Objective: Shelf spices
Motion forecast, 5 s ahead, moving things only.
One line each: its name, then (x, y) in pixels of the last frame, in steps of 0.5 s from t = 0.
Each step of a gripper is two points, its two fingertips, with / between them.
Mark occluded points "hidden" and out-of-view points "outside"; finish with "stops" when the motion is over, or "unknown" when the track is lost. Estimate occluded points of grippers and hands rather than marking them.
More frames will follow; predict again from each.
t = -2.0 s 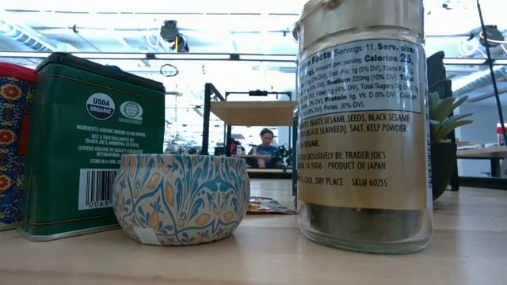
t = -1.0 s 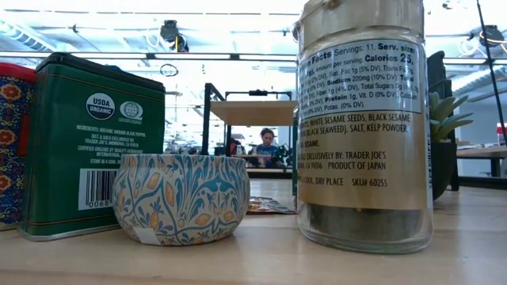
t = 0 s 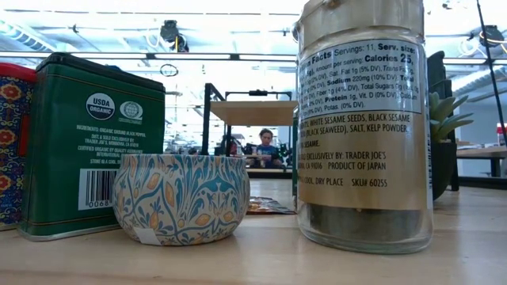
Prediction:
robot's left gripper: outside (265, 4)/outside (265, 9)/outside outside outside outside outside outside outside outside outside
robot's right gripper: outside outside (352, 17)/(363, 23) outside/(356, 1) outside outside outside outside outside outside outside

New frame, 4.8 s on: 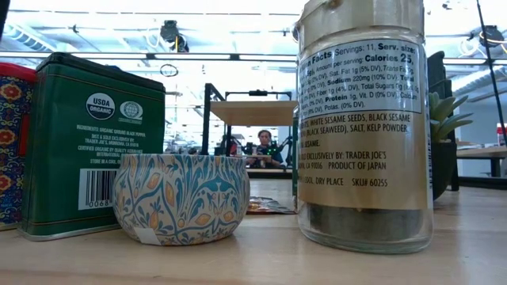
robot's left gripper: outside outside outside outside outside (280, 12)/outside (278, 20)/outside (279, 13)/outside (279, 9)/outside (279, 10)/outside (278, 13)/outside
robot's right gripper: outside outside outside outside outside (371, 20)/(381, 24) (368, 51)/(379, 54) (356, 65)/(368, 67) (348, 90)/(361, 91) (346, 90)/(365, 92) (341, 71)/(363, 73)

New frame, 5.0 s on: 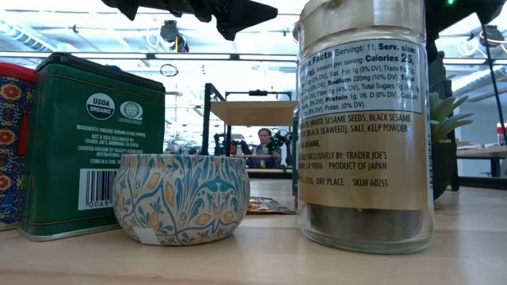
white-capped bagel seasoning jar: hidden hidden hidden hidden hidden (303, 74) (291, 75) (267, 77) (257, 78) stops
robot's left gripper: (278, 13)/outside (275, 22)/outside (275, 23)/outside (272, 23)/outside (268, 25)/(254, 1) (268, 24)/(253, 0) (262, 38)/(247, 19) (257, 44)/(241, 26) (248, 42)/(227, 22) (246, 40)/(225, 20) (241, 41)/(218, 20)
robot's right gripper: (341, 71)/(363, 73) (345, 30)/(365, 36) (315, 33)/(331, 45) (304, 75)/(323, 81) (304, 95)/(325, 96) (293, 96)/(311, 101) (285, 95)/(301, 101) (253, 102)/(271, 106) (245, 96)/(262, 99) (243, 100)/(260, 103) (245, 95)/(263, 98)

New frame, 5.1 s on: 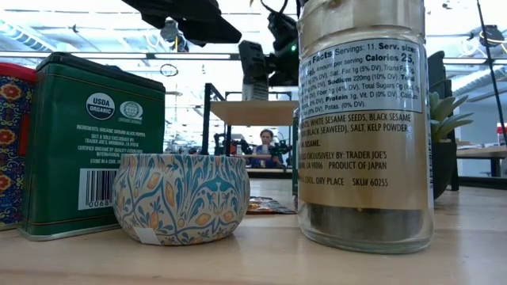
robot's left gripper: (241, 40)/(216, 19) (241, 40)/(216, 19) (237, 46)/(211, 26) (237, 46)/(211, 26) (237, 46)/(211, 26) (238, 45)/(213, 25) (238, 44)/(213, 24) (236, 45)/(210, 25) stops
robot's right gripper: (247, 90)/(265, 92) (262, 63)/(280, 66) (269, 76)/(281, 74) (272, 86)/(275, 82) (271, 91)/(271, 90) (265, 90)/(265, 90) (253, 106)/(253, 106) (243, 104)/(243, 104) (259, 105)/(259, 105) (256, 103)/(256, 103) (254, 103)/(254, 103)

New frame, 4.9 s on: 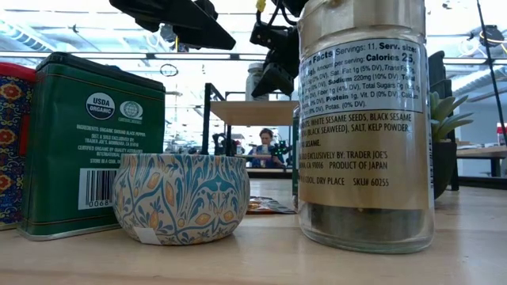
floral tin with red lid: (6, 146) (6, 146) (6, 146) (6, 146) (6, 146) (6, 146) (6, 146) (8, 146) (14, 146) (46, 149) hidden
orange seasoning packet: (257, 206) (257, 206) (257, 206) (257, 206) (257, 206) (257, 206) (257, 206) (257, 206) (257, 206) (264, 203) (269, 201)
robot's left gripper: (234, 46)/(207, 27) (234, 47)/(207, 27) (235, 45)/(209, 25) (232, 49)/(206, 28) (196, 57)/(153, 23) (105, 15)/outside (81, 29)/outside (79, 88)/(37, 31) (67, 120)/(29, 86) (119, 122)/(88, 113) (145, 111)/(114, 110)
robot's right gripper: (255, 103)/(255, 103) (252, 102)/(252, 102) (252, 104)/(252, 104) (245, 100)/(245, 100) (257, 70)/(257, 70) (271, 63)/(269, 63) (285, 45)/(276, 51) (301, 25)/(286, 36) (313, 17)/(295, 31) stops

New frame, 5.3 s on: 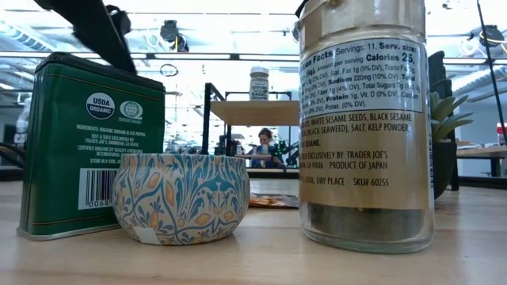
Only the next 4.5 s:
floral tin with red lid: hidden hidden hidden (145, 161) (145, 169) (144, 176) (144, 176) (144, 176) (144, 176) hidden
robot's left gripper: (135, 77)/(119, 54) (107, 102)/(100, 92) (122, 118)/(121, 116) (145, 126)/(147, 125) (137, 143)/(132, 144) (134, 141)/(126, 146) (133, 111)/(125, 113) (108, 142)/(99, 144) (107, 160)/(99, 153) (98, 154)/(73, 154)
robot's right gripper: (314, 19)/(299, 36) (315, 20)/(299, 36) (316, 18)/(300, 35) (315, 16)/(299, 33) (323, 9)/(305, 29) (321, 20)/(303, 40) (329, 9)/(306, 31) (267, 45)/(255, 70) (242, 69)/(237, 91) (267, 43)/(246, 73)

